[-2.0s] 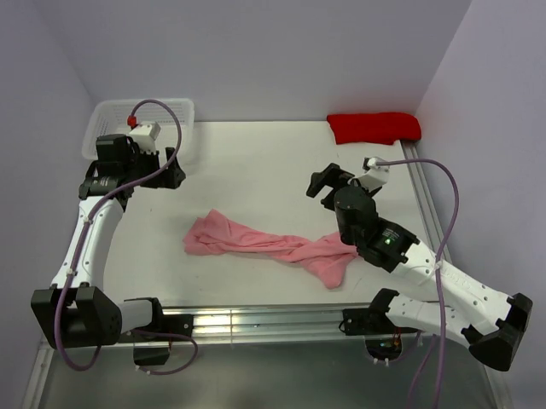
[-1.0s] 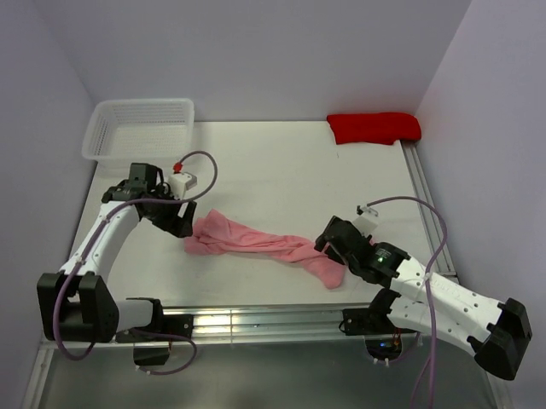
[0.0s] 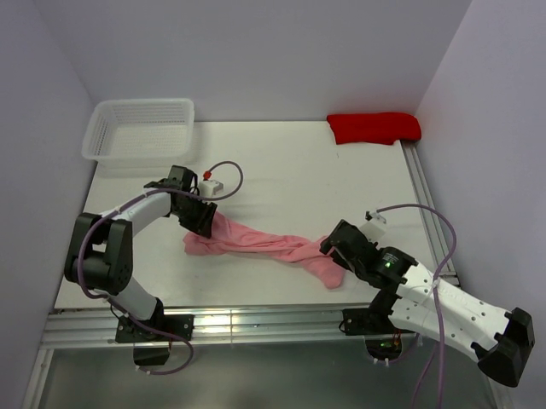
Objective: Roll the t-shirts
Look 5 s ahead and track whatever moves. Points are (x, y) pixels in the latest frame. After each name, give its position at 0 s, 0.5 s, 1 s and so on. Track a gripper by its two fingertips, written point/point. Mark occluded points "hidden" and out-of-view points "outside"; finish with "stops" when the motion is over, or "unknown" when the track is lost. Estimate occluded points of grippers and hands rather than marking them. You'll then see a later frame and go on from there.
pink t-shirt: (275, 245) (275, 245) (275, 245) (275, 245) (274, 244) (271, 241) (268, 238) (267, 237) (270, 228) (274, 213) (278, 197)
robot's left gripper: (202, 231)/(210, 236) (208, 231)/(208, 231) (207, 219)/(207, 219) (207, 218)/(207, 218) (206, 207)/(206, 207) (202, 195)/(202, 195) (198, 182)/(198, 182) (200, 181)/(200, 181) (203, 181)/(203, 181) (197, 159)/(197, 159) (180, 131)/(180, 131)
robot's right gripper: (323, 243)/(342, 255) (328, 246)/(346, 258) (339, 252)/(353, 262) (330, 263)/(342, 271) (331, 254)/(347, 264) (347, 243)/(354, 247) (356, 233)/(368, 243) (366, 246)/(374, 255) (367, 251)/(372, 256) (381, 202)/(381, 202) (408, 171)/(408, 171)

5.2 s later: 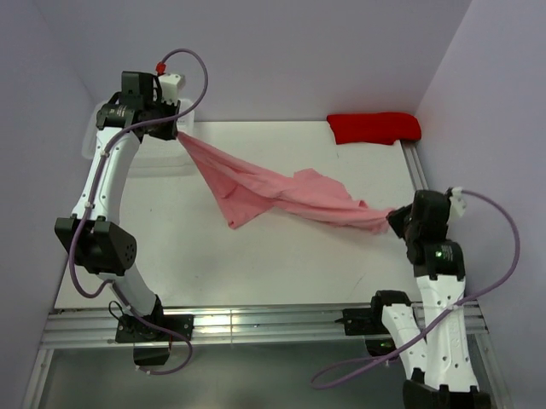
pink t-shirt: (280, 190) (294, 217) (295, 219) (295, 219) (297, 216) (290, 169) (284, 133) (295, 142) (298, 175) (290, 173) (287, 135)
robot's left gripper: (177, 134)/(177, 134) (173, 223)/(173, 223) (175, 219)/(175, 219) (181, 208)/(181, 208) (182, 201)/(182, 201) (168, 114)/(168, 114) (164, 79)/(164, 79) (172, 103)/(172, 103) (146, 96)/(146, 96) (192, 121)/(192, 121) (169, 64)/(169, 64)
robot's right gripper: (392, 213)/(392, 213) (368, 243)/(374, 254) (362, 189)/(370, 198) (342, 198)/(350, 203) (346, 196)/(346, 196) (376, 107)/(376, 107) (394, 80)/(394, 80) (415, 102)/(415, 102) (440, 101)/(440, 101) (374, 95)/(374, 95) (391, 72)/(391, 72)

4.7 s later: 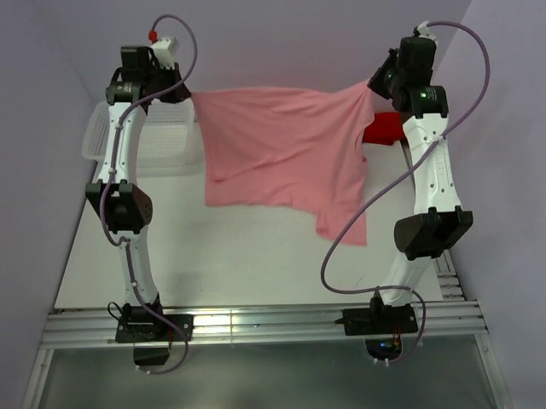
pink t-shirt: (288, 153) (286, 120) (276, 172) (275, 197) (275, 204) stops
robot's left gripper: (190, 94)/(190, 94) (167, 111)/(167, 111) (172, 224)/(172, 224) (169, 242)/(169, 242) (164, 245)/(169, 250) (163, 214)/(171, 220) (175, 200)/(184, 204) (174, 182)/(184, 184) (164, 176)/(176, 177) (163, 167)/(177, 170) (167, 200)/(179, 206)
robot's right gripper: (373, 80)/(373, 80) (387, 124)/(387, 124) (360, 239)/(360, 239) (361, 243)/(361, 243) (359, 246)/(367, 256) (364, 223)/(374, 234) (356, 234)/(364, 243) (359, 239)/(364, 246) (360, 241)/(366, 249) (363, 224)/(371, 233) (358, 228)/(366, 235)

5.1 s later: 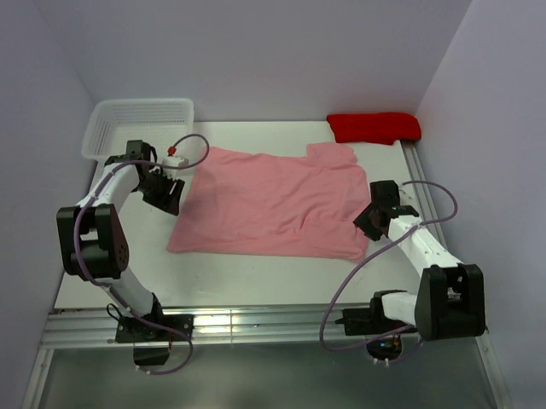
robot's left gripper: (166, 207)/(178, 213) (163, 215)/(175, 221) (162, 216)/(174, 222) (162, 222)/(173, 228) (161, 235)/(173, 242) (164, 241)/(174, 247) (171, 247)/(171, 248) (171, 247)/(171, 247) (171, 243)/(171, 243) stops
robot's right gripper: (358, 226)/(365, 233) (353, 218)/(361, 224) (352, 222)/(358, 226) (353, 219)/(356, 221) (352, 219)/(355, 221) (352, 219)/(355, 221) (351, 219)/(356, 221) (346, 220)/(354, 224) (349, 222)/(358, 227) (354, 225)/(354, 225) (357, 219)/(357, 219)

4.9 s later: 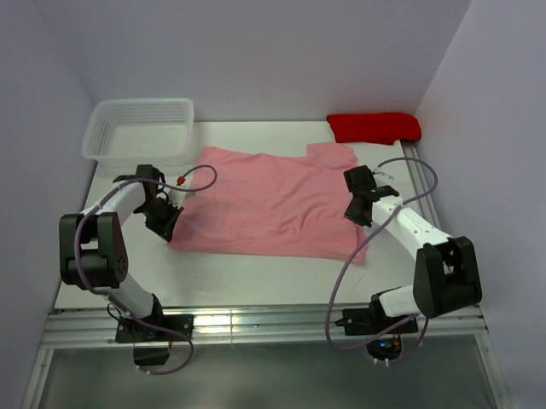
pink t-shirt: (275, 204) (276, 203) (276, 203) (276, 203) (276, 203) (276, 203) (276, 203) (278, 200) (280, 196) stops
robot's left gripper: (171, 240)/(171, 240) (172, 234)/(172, 234) (165, 242)/(175, 248) (170, 249)/(174, 252) (172, 247)/(175, 248) (167, 248)/(177, 253) (174, 250)/(174, 250) (173, 229)/(173, 229) (177, 206)/(177, 206) (189, 196)/(189, 196) (188, 194)/(188, 194)
robot's right gripper: (356, 221)/(356, 221) (361, 211)/(361, 211) (361, 212)/(361, 212) (361, 212)/(361, 212) (360, 212)/(360, 212) (360, 212)/(360, 212) (360, 212)/(360, 212) (363, 204)/(363, 204) (362, 190)/(362, 190) (361, 183)/(361, 183) (365, 180)/(365, 180)

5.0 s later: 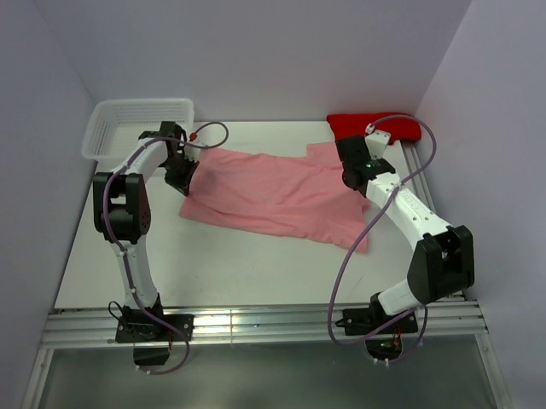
robot's left gripper: (188, 195)/(188, 195) (190, 187)/(190, 187) (190, 189)/(190, 189) (191, 184)/(191, 184) (188, 179)/(197, 182) (171, 202)/(185, 206) (177, 204)/(191, 208) (176, 206)/(190, 208) (181, 208)/(192, 208) (189, 209)/(189, 209) (185, 212)/(185, 212)
robot's right gripper: (364, 180)/(364, 180) (366, 177)/(366, 177) (372, 177)/(372, 177) (372, 180)/(372, 180) (372, 186)/(372, 186) (367, 189)/(383, 195) (359, 222)/(374, 233) (351, 241)/(364, 255) (355, 243)/(364, 257) (364, 247)/(364, 247) (379, 238)/(379, 238)

